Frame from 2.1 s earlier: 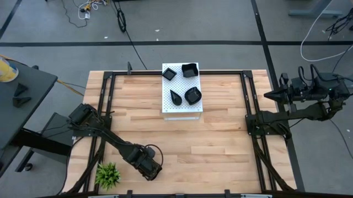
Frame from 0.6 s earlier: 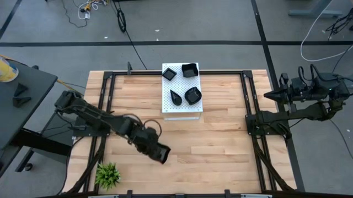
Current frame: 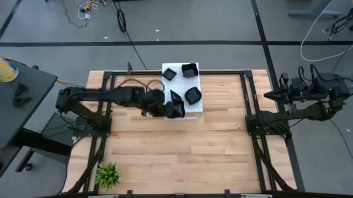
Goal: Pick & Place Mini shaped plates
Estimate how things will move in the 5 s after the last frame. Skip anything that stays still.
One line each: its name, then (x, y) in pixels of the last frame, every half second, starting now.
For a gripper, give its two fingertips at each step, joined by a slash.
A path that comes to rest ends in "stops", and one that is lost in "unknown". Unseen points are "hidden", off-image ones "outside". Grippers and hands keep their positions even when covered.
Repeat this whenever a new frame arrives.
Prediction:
black square mini plate: (176, 109) (179, 81) (183, 63) (184, 58) (186, 56) (189, 60) (191, 65) (191, 67) stops
robot's left gripper: (168, 115)/(169, 115) (171, 89)/(172, 89) (175, 71)/(175, 71) (177, 66)/(177, 66) (178, 64)/(178, 64) (182, 67)/(183, 67) (185, 73)/(185, 73) (185, 73)/(185, 73) (183, 72)/(184, 72) (183, 73)/(185, 72) (185, 71)/(187, 71)

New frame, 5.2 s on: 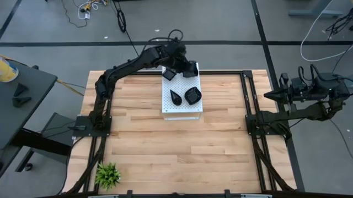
robot's left gripper: (190, 71)/(192, 71) (199, 89)/(199, 90) (191, 112)/(191, 112) (170, 110)/(170, 110) (154, 109)/(154, 109) (145, 116)/(145, 116) (141, 125)/(141, 125) (139, 125)/(139, 125) stops

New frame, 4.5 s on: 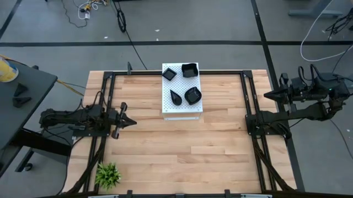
robot's right gripper: (263, 96)/(263, 96) (263, 96)/(263, 96) (263, 96)/(263, 96) (263, 96)/(263, 95) (249, 95)/(249, 94) (235, 101)/(235, 100) (230, 107)/(230, 106) (223, 111)/(223, 110) (221, 113)/(221, 113) stops

